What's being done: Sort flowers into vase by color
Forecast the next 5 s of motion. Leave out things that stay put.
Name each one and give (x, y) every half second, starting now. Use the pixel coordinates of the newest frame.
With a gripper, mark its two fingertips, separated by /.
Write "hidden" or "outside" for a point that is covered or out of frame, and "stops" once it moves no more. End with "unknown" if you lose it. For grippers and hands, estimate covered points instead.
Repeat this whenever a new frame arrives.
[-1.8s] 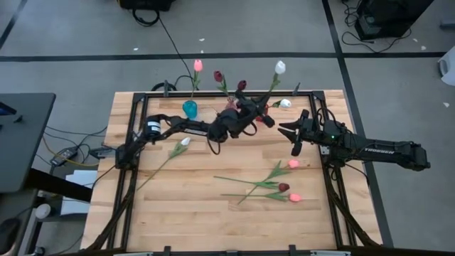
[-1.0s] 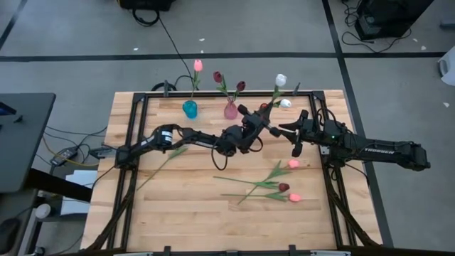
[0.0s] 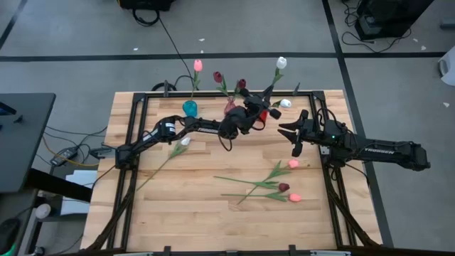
white tulip: (276, 79) (280, 88) (280, 91) (280, 92) (281, 95) (283, 98) (286, 100) (286, 100) (286, 103) (282, 104) (280, 105)
white tulip: (278, 105) (278, 105) (278, 107) (281, 105) (283, 103) (285, 104) (288, 107) (289, 106) (289, 108) (290, 112) (289, 114)
robot's left gripper: (272, 86)/(273, 86) (274, 93)/(274, 93) (270, 97)/(270, 98) (273, 101)/(273, 101) (274, 105)/(275, 106) (276, 108)/(277, 108) (276, 110)/(276, 111) (275, 111)/(276, 112) (275, 113)/(276, 114) (272, 113)/(276, 117) (271, 113)/(276, 118)

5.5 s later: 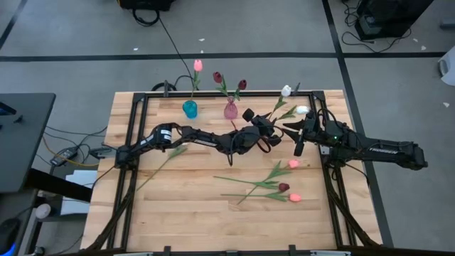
white tulip: (170, 157) (170, 157) (170, 157) (170, 157) (170, 157) (170, 157) (170, 157) (176, 154) (204, 141) (230, 129) (252, 122)
robot's left gripper: (271, 112)/(276, 117) (268, 111)/(273, 117) (268, 144)/(270, 151) (228, 158)/(231, 164) (175, 156)/(180, 161) (168, 155)/(171, 158) (166, 160)/(169, 163) (169, 159)/(171, 161) (186, 153)/(186, 153) (235, 132)/(235, 132) (256, 122)/(257, 122)
robot's right gripper: (281, 129)/(283, 125) (281, 130)/(283, 125) (280, 134)/(281, 129) (279, 138)/(280, 133) stops

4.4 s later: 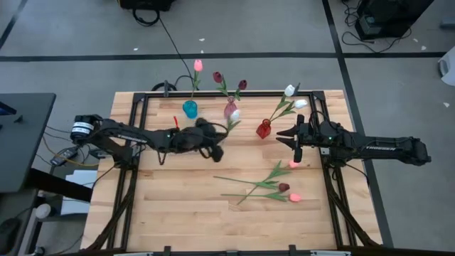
white tulip: (226, 130) (248, 124) (259, 112) (261, 110) (260, 106) (262, 109) (266, 117) (270, 124) stops
dark red tulip: (260, 183) (260, 183) (260, 183) (260, 183) (260, 183) (260, 183) (260, 183) (260, 183) (260, 183) (259, 181) (251, 169)
robot's left gripper: (226, 135)/(226, 135) (251, 123)/(251, 123) (262, 113)/(262, 113) (262, 109)/(262, 109) (263, 111)/(263, 111) (265, 120)/(268, 127) (258, 137)/(260, 145) (253, 177)/(253, 184) (253, 178)/(253, 184) (251, 181)/(251, 182) (247, 174)/(247, 174)

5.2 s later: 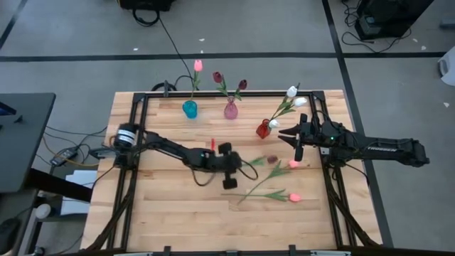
dark red tulip: (248, 164) (235, 120) (233, 91) (239, 81) (235, 74) (235, 80) (233, 90) stops
robot's left gripper: (240, 167)/(240, 167) (224, 131)/(224, 131) (233, 98)/(233, 98) (236, 85)/(237, 85) (235, 80)/(235, 80) (237, 85)/(238, 86) (231, 93)/(234, 96) (232, 114)/(237, 120) (243, 166)/(245, 172) (260, 174)/(262, 180) (264, 192)/(265, 199)

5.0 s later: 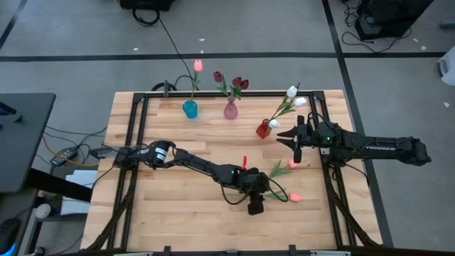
pink tulip: (269, 196) (269, 196) (264, 181) (258, 167) (254, 156) (252, 149) (254, 145) (258, 146) (260, 146) (240, 138) (209, 115)
robot's left gripper: (264, 192)/(265, 199) (263, 194)/(263, 198) (261, 188)/(261, 188) (252, 176)/(252, 176) (246, 151)/(246, 151) (252, 146)/(252, 147) (253, 149)/(253, 150) (254, 152)/(254, 154) (254, 150)/(254, 150) (253, 148)/(253, 149) (211, 122)/(211, 122)
robot's right gripper: (277, 140)/(277, 135) (277, 139)/(277, 134) (276, 140)/(277, 135) (277, 143)/(277, 138) (274, 152)/(273, 147) (261, 153)/(260, 147) (252, 154)/(252, 145) (252, 153)/(252, 145) (252, 152)/(252, 145) (254, 152)/(254, 144) (264, 159)/(263, 146)

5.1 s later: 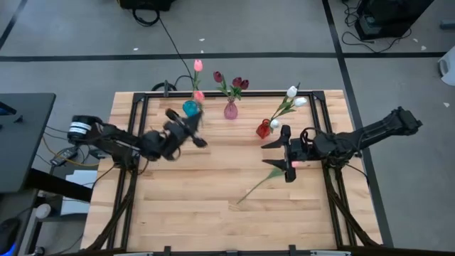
pink tulip: (200, 106) (188, 80) (188, 76) (196, 81) (198, 85) stops
pink tulip: (271, 177) (271, 177) (271, 177) (271, 177) (271, 177) (271, 177) (271, 177) (271, 177) (274, 189) (273, 188) (268, 175)
robot's left gripper: (203, 113)/(203, 113) (190, 87)/(190, 87) (189, 82)/(189, 82) (195, 89)/(195, 89) (193, 91)/(198, 95) (204, 118)/(210, 124) (239, 161)/(241, 169) (252, 186)/(254, 194) (248, 188)/(249, 194) (243, 187)/(243, 187) (246, 180)/(246, 180)
robot's right gripper: (263, 160)/(262, 147) (259, 163)/(258, 150) (259, 164)/(258, 151) (259, 164)/(258, 151) (259, 164)/(258, 151) (257, 160)/(257, 147) (263, 161)/(264, 150) (271, 164)/(273, 155) (271, 167)/(272, 156) stops

